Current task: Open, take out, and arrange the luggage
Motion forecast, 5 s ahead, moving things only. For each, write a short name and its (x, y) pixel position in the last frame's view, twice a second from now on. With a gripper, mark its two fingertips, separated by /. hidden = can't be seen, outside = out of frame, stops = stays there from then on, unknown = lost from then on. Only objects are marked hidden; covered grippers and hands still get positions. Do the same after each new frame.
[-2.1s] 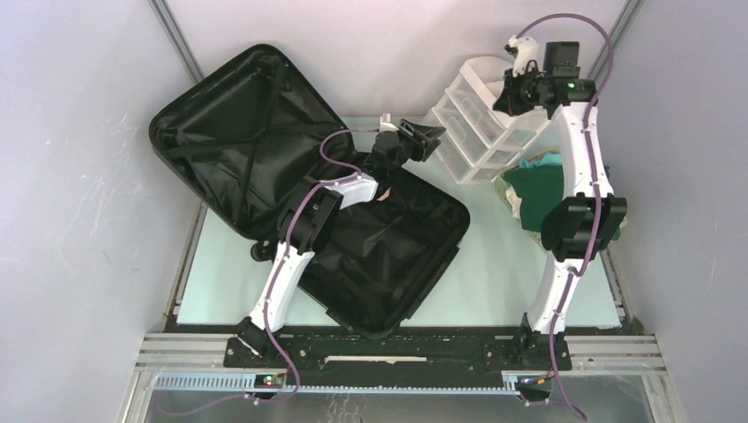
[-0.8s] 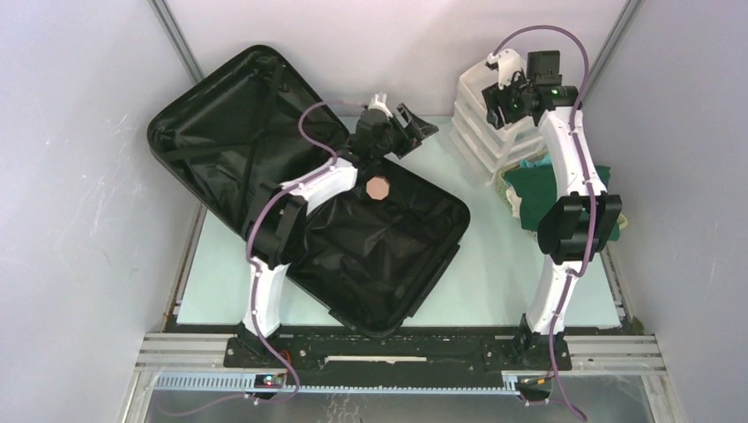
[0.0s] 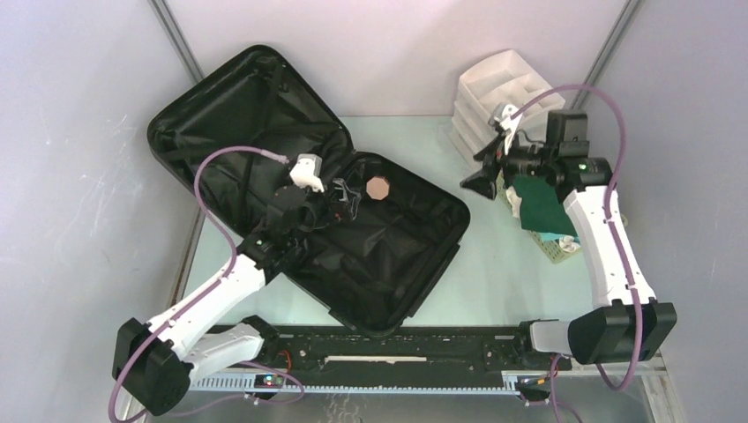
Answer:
pink octagonal compact: (378, 188) (378, 188) (378, 188) hidden hidden hidden hidden (393, 229) (401, 238) (404, 240) (409, 231)
robot's left gripper: (327, 191)/(358, 194) (337, 209)/(367, 213) (350, 215)/(379, 226) (361, 196)/(389, 207) (364, 185)/(391, 194) (368, 185)/(393, 192) (369, 189)/(388, 195) (381, 218)/(395, 234) (394, 230)/(405, 250) (390, 228)/(403, 246) (358, 222)/(383, 245)
robot's right gripper: (461, 182)/(473, 157) (451, 224)/(454, 202) (452, 223)/(455, 201) (451, 223)/(455, 201) (452, 222)/(456, 201) (452, 222)/(456, 201) (452, 222)/(455, 201) (422, 214)/(429, 205) (399, 223)/(412, 216) (392, 238)/(397, 236) (407, 237)/(409, 232)

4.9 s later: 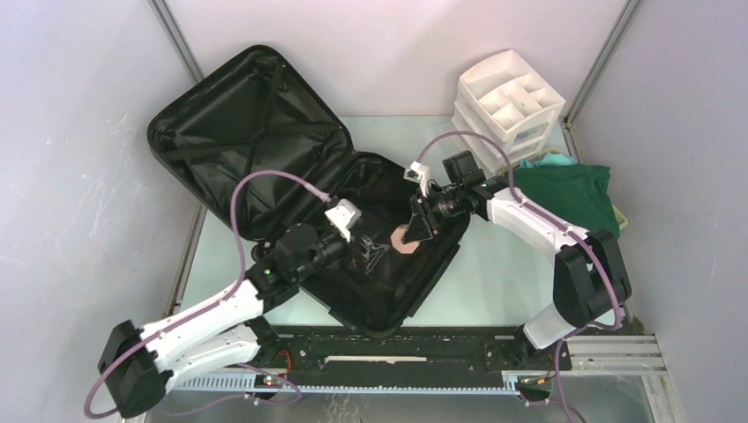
pink octagonal compact: (404, 240) (446, 172) hidden (465, 155) (466, 155) (469, 155) hidden hidden hidden hidden hidden
robot's left gripper: (363, 221)/(388, 244) (309, 213)/(339, 222) (284, 215)/(318, 224) (277, 215)/(312, 223) (277, 215)/(312, 223) (277, 215)/(312, 223) (277, 215)/(312, 223) (278, 218)/(312, 225) (281, 216)/(315, 226) (302, 206)/(331, 216) (265, 157)/(295, 175)
robot's right gripper: (403, 239)/(406, 235) (444, 177)/(448, 170) (461, 145)/(467, 139) (457, 152)/(473, 135) (460, 149)/(462, 148) (456, 153)/(456, 152) (459, 160)/(460, 159) (461, 163)/(472, 152) (462, 140)/(478, 127) (515, 134)/(551, 114) (529, 137)/(570, 113)

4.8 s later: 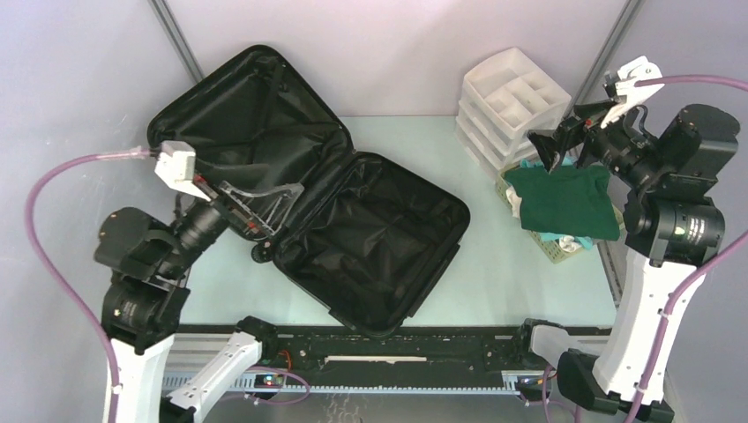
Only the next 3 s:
robot's right gripper: (531, 131)/(573, 108) (526, 146)/(566, 126) (526, 147)/(565, 129) (524, 149)/(562, 131) stops

